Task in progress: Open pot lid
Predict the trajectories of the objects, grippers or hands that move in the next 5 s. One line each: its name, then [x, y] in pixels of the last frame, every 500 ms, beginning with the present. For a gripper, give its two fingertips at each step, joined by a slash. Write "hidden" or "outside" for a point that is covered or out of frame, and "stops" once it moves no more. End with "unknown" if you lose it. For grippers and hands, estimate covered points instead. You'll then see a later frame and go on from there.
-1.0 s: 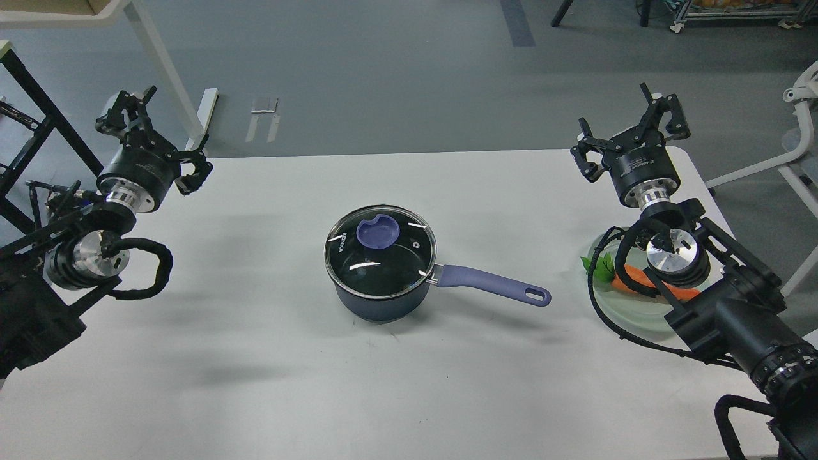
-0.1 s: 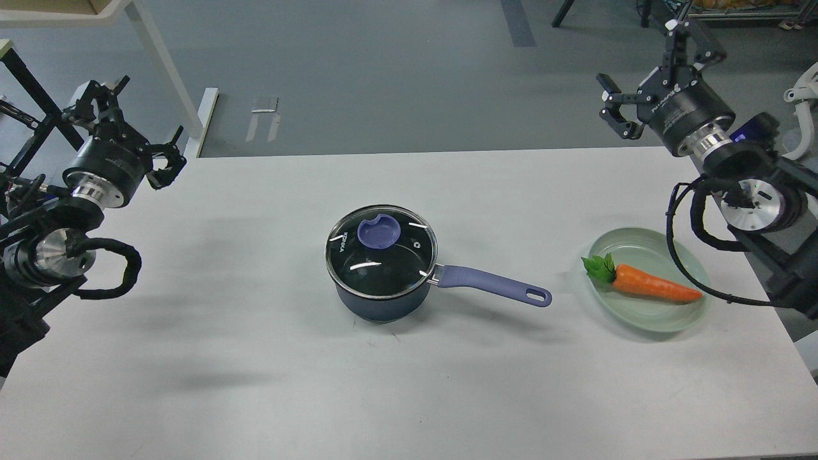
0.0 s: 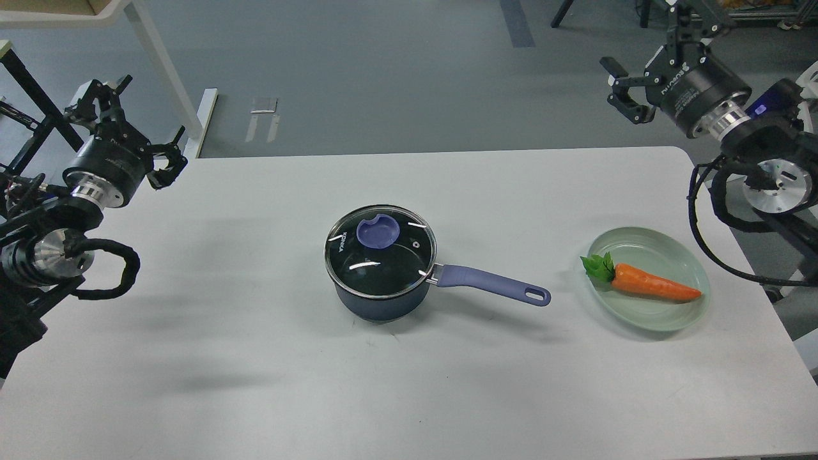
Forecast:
glass lid with purple knob: [381, 252] [381, 252] [381, 252] [381, 252] [385, 249] [386, 247] [383, 250] [375, 246] [360, 229] [233, 234] [182, 272]
robot's left gripper: [124, 79]/[173, 124] [131, 70]/[166, 120] [133, 66]/[168, 117] [136, 63]/[171, 114] [160, 37]/[188, 91] [369, 117]/[339, 117] [406, 243]/[379, 202] [393, 245]/[372, 214] [381, 242]/[370, 225] [244, 212]/[229, 198] [177, 286]/[161, 271]
robot's right gripper: outside/[601, 51] [484, 119]/[512, 138] [467, 287]/[490, 254] [462, 293]/[471, 277] [474, 297]/[478, 289] [475, 292]/[479, 285] [472, 294]/[476, 287] [466, 300]/[470, 292] [467, 303]/[470, 295] stops

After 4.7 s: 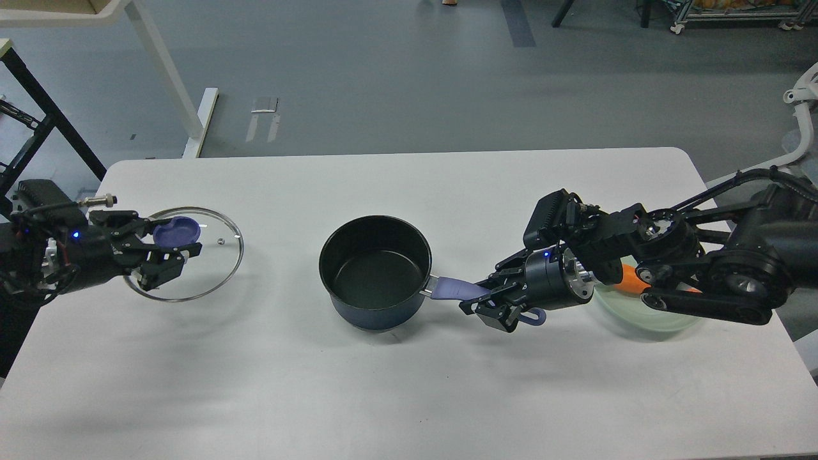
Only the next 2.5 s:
glass lid with purple knob: [183, 254] [182, 284] [184, 305] stops
robot's left gripper: [190, 247]/[174, 233] [183, 292]/[157, 270] [190, 291]/[157, 263] [157, 120]/[118, 131] [165, 7]/[171, 59] [159, 26]/[190, 79]
robot's right gripper: [466, 306]/[470, 299] [470, 306]/[474, 298] [469, 311]/[486, 281] [465, 239]/[496, 212] [540, 39]/[562, 65] [653, 6]/[622, 63]

